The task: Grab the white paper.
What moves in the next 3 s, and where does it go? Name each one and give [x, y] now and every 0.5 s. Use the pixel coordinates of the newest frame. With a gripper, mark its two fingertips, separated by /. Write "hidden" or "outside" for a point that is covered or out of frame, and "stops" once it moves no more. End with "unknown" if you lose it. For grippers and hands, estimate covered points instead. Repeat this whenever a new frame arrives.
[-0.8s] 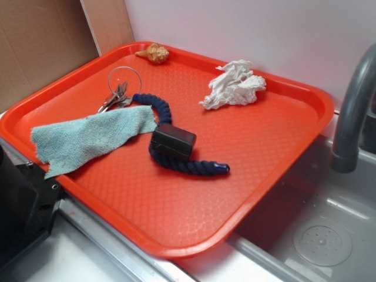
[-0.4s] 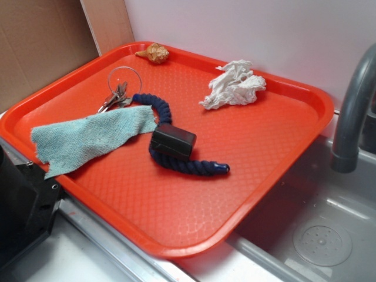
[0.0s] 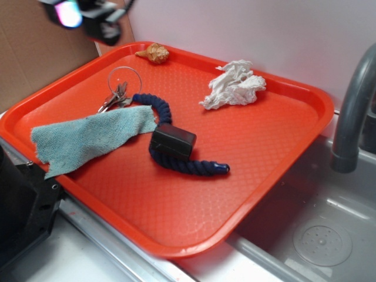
crumpled white paper: [234, 86] [234, 86] [234, 86] [234, 86] [236, 88] [217, 91] [206, 93]
robot's right gripper: [76, 29]/[109, 40] [133, 41]/[164, 53] [147, 46]/[177, 59] [205, 62]/[232, 80] [244, 79]/[269, 102] [238, 93]/[258, 109] [170, 99]/[180, 104]

